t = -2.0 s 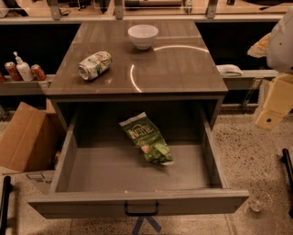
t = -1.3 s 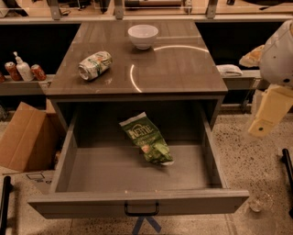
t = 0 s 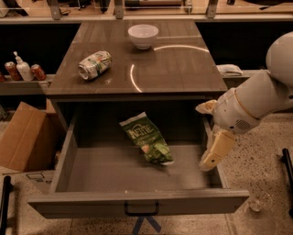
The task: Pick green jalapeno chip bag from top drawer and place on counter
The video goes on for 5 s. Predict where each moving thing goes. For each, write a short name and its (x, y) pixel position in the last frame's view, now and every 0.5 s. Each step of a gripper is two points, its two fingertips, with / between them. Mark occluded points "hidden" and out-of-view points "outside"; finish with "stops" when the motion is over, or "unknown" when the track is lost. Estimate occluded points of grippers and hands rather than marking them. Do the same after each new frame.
green jalapeno chip bag: (147, 139) (147, 139) (147, 139) (147, 139) (147, 139) (147, 139) (147, 139) (147, 139) (148, 140) (152, 138) (168, 126)
robot gripper: (196, 108)/(203, 168) (191, 110)/(194, 166) (185, 111)/(186, 164) (179, 113)/(178, 162) (173, 113)/(169, 160) (168, 114)/(161, 160) (162, 115)/(153, 160) (155, 123)/(146, 153) (154, 128)/(147, 145) (160, 128)/(155, 138) (178, 117)/(172, 127)

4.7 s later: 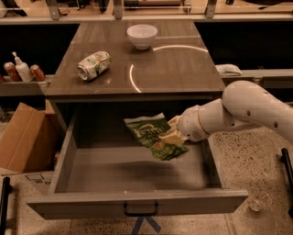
green jalapeno chip bag: (156, 136) (174, 121) (180, 107) (181, 94) (182, 81) (181, 69) (179, 57) (177, 48) (171, 48) (168, 50) (165, 52)
robot gripper: (164, 126)/(159, 136) (185, 112)/(178, 122) (193, 99)/(185, 109) (194, 87)/(187, 95) (196, 75)/(188, 82) (194, 63)/(186, 70) (191, 51)/(184, 58) (188, 43)/(181, 49) (181, 42)/(174, 47) (177, 45)/(171, 52) (172, 47)/(167, 56)

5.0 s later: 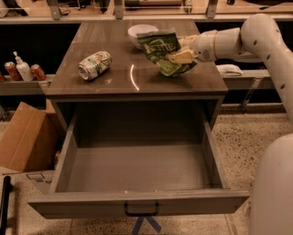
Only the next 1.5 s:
green jalapeno chip bag: (165, 52) (162, 54) (158, 56) (156, 58)
robot gripper: (172, 47)/(167, 56) (179, 39)/(169, 58) (186, 30)/(171, 60) (191, 24)/(173, 61)

